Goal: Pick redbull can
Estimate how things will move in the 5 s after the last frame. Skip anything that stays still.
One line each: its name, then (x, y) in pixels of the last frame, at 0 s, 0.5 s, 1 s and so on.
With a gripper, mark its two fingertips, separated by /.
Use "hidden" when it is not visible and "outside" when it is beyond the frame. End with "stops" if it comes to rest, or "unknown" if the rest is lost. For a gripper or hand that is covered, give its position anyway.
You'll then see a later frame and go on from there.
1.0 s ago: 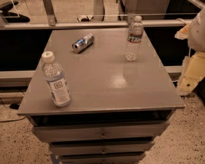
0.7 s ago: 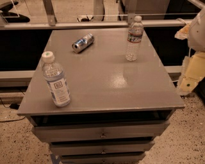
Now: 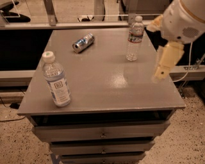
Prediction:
robot gripper: (156, 80)/(148, 28) (129, 72)/(121, 23) (116, 66)/(109, 20) (114, 63)/(108, 17) (103, 59)/(99, 13) (91, 54)/(90, 10) (87, 53)/(86, 12) (84, 54)/(83, 17) (81, 55)/(79, 21) (80, 57)/(79, 26) (78, 57)/(78, 33)

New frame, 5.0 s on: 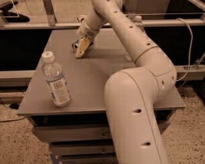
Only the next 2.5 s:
silver and blue Red Bull can: (83, 43) (84, 42) (86, 41) (83, 35) (82, 29) (83, 24)
robot gripper: (78, 57)/(78, 33) (77, 53)/(76, 37) (76, 50)/(76, 38) (73, 43)/(72, 31) (71, 36)/(70, 23) (72, 29)/(71, 15)

